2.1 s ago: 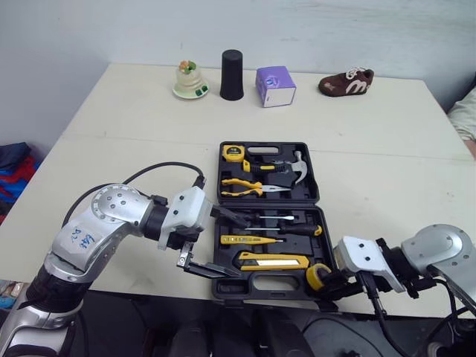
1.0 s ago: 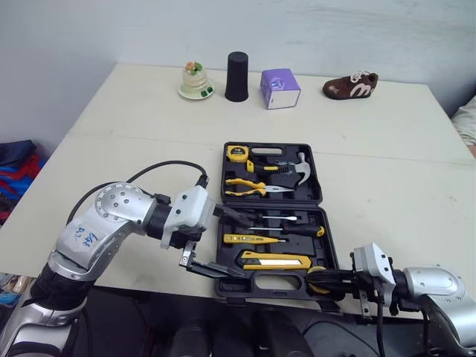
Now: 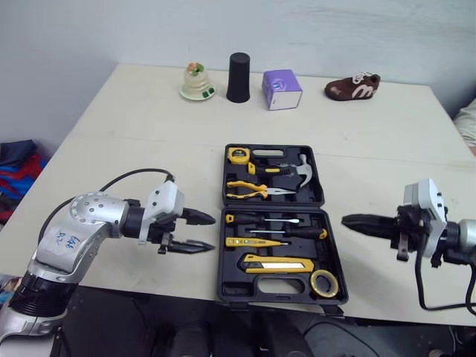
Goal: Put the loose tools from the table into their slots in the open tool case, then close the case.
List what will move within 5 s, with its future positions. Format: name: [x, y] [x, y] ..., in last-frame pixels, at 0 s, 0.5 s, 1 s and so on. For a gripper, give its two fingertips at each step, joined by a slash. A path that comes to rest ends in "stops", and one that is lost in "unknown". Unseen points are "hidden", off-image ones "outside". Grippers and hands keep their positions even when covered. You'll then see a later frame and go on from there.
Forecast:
yellow tape roll: [326, 283] [326, 283] [324, 282] [320, 280] [318, 280] [319, 279] [322, 276] [326, 272] [315, 255] [306, 253] hidden
black plastic tool case: [277, 223] [277, 223] [279, 222] [278, 221] [276, 221] [277, 220] [279, 217] [281, 213] [279, 183] [275, 211] [269, 226]
left gripper: [216, 221]/[216, 247] [214, 215]/[213, 218] [226, 203]/[226, 207] [210, 189]/[218, 198] [216, 182]/[226, 185] [233, 181]/[241, 178] [235, 182]/[242, 178] [236, 182]/[242, 178] [228, 160]/[233, 161] [201, 169]/[215, 192] [140, 220]/[158, 245]
right gripper: [341, 218]/[341, 222] [327, 209]/[327, 213] [326, 208]/[326, 212] [344, 197]/[336, 209] [334, 184]/[325, 190] [321, 184]/[315, 180] [320, 185]/[314, 181] [318, 183]/[311, 179] [325, 163]/[320, 165] [344, 168]/[324, 199] [379, 265]/[378, 309]

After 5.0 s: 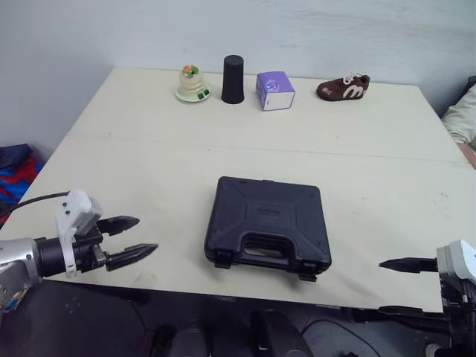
black plastic tool case: [269, 226] [278, 230] [275, 228] [277, 232] [280, 239] stops
left gripper: [140, 220]/[158, 245] [196, 174]/[199, 180] [228, 173]/[228, 177] [224, 199]/[223, 203] [233, 203]/[234, 207] [316, 209]/[315, 213] [326, 213]/[324, 217] [324, 215]/[321, 218] [306, 247]/[304, 251] [289, 280]/[286, 283] [287, 279]/[284, 282]
right gripper: [379, 265]/[378, 309] [339, 290]/[339, 301] [327, 282]/[328, 286] [334, 254]/[334, 258] [353, 248]/[354, 252] [350, 244]/[350, 248] [339, 234]/[339, 237] [335, 232]/[335, 236] [332, 267]/[332, 271] [319, 302]/[320, 307] [301, 298]/[302, 303]

